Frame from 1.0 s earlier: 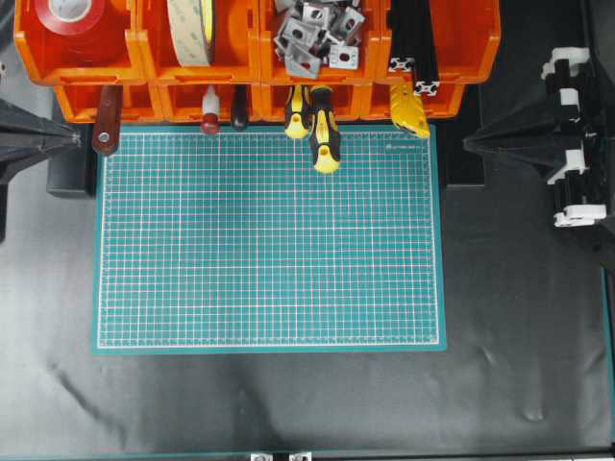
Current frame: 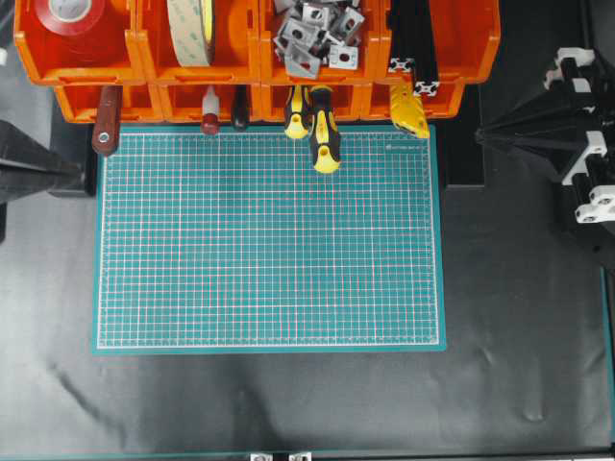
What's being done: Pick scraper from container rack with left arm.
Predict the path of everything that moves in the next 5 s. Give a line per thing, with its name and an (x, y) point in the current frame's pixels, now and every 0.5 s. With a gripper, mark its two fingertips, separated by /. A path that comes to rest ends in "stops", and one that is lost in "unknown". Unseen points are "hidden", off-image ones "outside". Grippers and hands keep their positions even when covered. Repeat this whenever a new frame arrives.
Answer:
scraper with wooden handle: (111, 81) (111, 81) (111, 81) (111, 81) (111, 81) (115, 99) (122, 144) (130, 189) (216, 250) (284, 221) (293, 201)
robot's left gripper: (78, 163)/(77, 172) (106, 164)/(107, 171) (87, 146)/(89, 152) (92, 106)/(111, 173) (98, 98)/(115, 167) (107, 111)/(116, 152) (101, 124)/(109, 152) (79, 196)/(86, 221) (199, 306)/(194, 324) (279, 244)/(271, 260) (285, 219)/(278, 235)
robot's right gripper: (482, 136)/(480, 126) (490, 130)/(488, 120) (509, 125)/(507, 114) (513, 123)/(510, 112) (512, 123)/(510, 112) (512, 124)/(510, 113) (530, 123)/(528, 113) (527, 128)/(525, 118) (535, 129)/(533, 119) (534, 133)/(532, 124) (534, 135)/(532, 126)

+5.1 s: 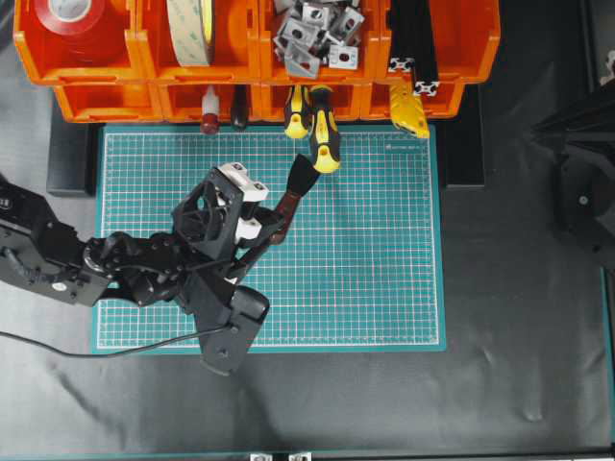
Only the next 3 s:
scraper with wooden handle: (293, 199) (285, 212) (276, 233) stops
robot's left gripper: (285, 219)/(278, 235) (290, 213)/(263, 267) (241, 241)/(235, 306) (199, 230)/(200, 300) (111, 175)/(110, 255) outside outside

